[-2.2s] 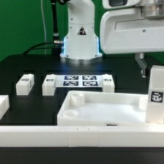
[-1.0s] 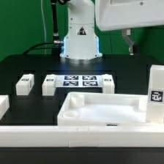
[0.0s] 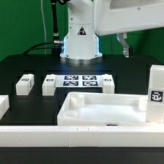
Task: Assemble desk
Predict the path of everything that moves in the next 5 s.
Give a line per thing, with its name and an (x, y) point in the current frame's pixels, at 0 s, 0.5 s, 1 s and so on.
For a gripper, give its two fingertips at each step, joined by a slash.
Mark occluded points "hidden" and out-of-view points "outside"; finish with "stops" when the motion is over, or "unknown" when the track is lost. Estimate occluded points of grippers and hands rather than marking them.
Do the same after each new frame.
white desk leg: (108, 85) (108, 85) (108, 85) (108, 85) (108, 85) (108, 85) (108, 85) (108, 79) (108, 69) (107, 60) (105, 54)
gripper: (133, 55)/outside (105, 63)/(135, 59) (103, 65)/(132, 63) (100, 70)/(127, 68) (96, 78)/(121, 77) (95, 79)/(120, 78) (94, 86)/(118, 86) (96, 87)/(116, 87) (101, 87)/(111, 87) (101, 75)/(111, 74) (101, 57)/(113, 56)

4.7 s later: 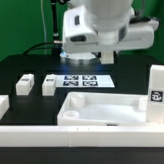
white desk leg: (107, 56) (103, 53) (98, 50) (90, 50) (74, 52) (61, 60) (64, 71) (68, 82) (69, 87) (66, 87) (67, 87)
white desk top: (111, 111) (111, 111) (111, 111) (111, 111) (111, 111) (111, 111) (111, 111) (111, 111) (110, 111) (106, 111) (106, 111)
white desk leg: (157, 94) (157, 94) (157, 94) (157, 94) (157, 94) (157, 94) (157, 94) (157, 94) (155, 93) (151, 94) (151, 94)
gripper: (101, 59)/(113, 58) (100, 59)/(112, 58) (91, 45)/(105, 44) (81, 34)/(97, 30) (66, 33)/(82, 31) (49, 39)/(66, 39) (53, 54)/(70, 55) (60, 62)/(76, 62) (61, 69)/(77, 69) (58, 69)/(74, 70) (48, 69)/(83, 70)

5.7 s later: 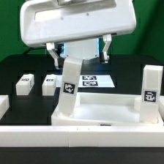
white desk leg: (70, 87) (70, 87) (70, 87) (68, 87) (72, 89) (79, 90) (75, 90) (72, 90) (71, 90) (68, 90) (76, 91)
white desk top: (106, 111) (106, 111) (106, 111) (112, 112) (116, 113) (116, 113) (116, 113) (116, 113) (115, 113) (112, 113) (116, 113)
white desk leg: (151, 94) (151, 94) (151, 94) (158, 94) (162, 94) (163, 95) (163, 95) (162, 95) (162, 95) (160, 94) (163, 95)
gripper: (62, 66)/(98, 62) (49, 71)/(84, 67) (49, 73)/(83, 69) (59, 72)/(73, 71) (68, 74)/(74, 75) (84, 74)/(83, 77) (77, 75)/(89, 78) (69, 77)/(95, 77) (52, 76)/(82, 73) (62, 75)/(74, 75) (82, 75)/(86, 78)

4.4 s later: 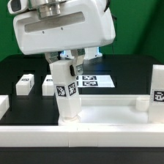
white desk leg: (66, 90) (75, 91) (80, 91) (78, 91) (75, 91) (74, 91) (75, 92) (76, 92) stops
white desk top: (111, 113) (116, 113) stops
white desk leg: (159, 94) (163, 95) stops
gripper: (62, 75)/(74, 75) (78, 75)/(83, 78) (91, 76)/(91, 80) (70, 73)/(82, 77) (63, 75)/(86, 76) (61, 77)/(92, 76) (69, 76)/(78, 78) (80, 76)/(80, 80) (70, 77)/(87, 79) (63, 79)/(96, 78) (67, 80)/(98, 77)

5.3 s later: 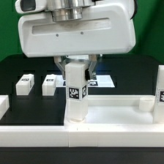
white desk leg: (77, 92) (74, 93) (77, 93) (77, 93) (77, 93) (76, 93) (76, 93) (76, 94) (76, 94) (76, 94) (73, 94)
gripper: (71, 79)/(87, 79) (77, 79)/(83, 82) (72, 81)/(85, 85) (63, 83)/(95, 82) (59, 82)/(94, 78) (67, 81)/(82, 81) (73, 79)/(77, 82) (72, 79)/(80, 84) (67, 79)/(96, 81) (53, 83)/(90, 79) (64, 82)/(80, 82)

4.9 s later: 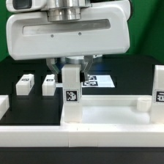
white desk leg: (72, 94) (76, 94) (76, 94) (77, 94) (77, 94) (76, 94) (75, 94) (76, 93) (77, 94) stops
gripper: (63, 82)/(80, 81) (68, 81)/(80, 83) (74, 80)/(74, 83) (76, 79)/(79, 85) (66, 80)/(91, 82) (59, 84)/(92, 84) (69, 83)/(83, 84) (74, 81)/(79, 85) (83, 83)/(80, 89) (85, 81)/(78, 92) (96, 54)/(92, 62)

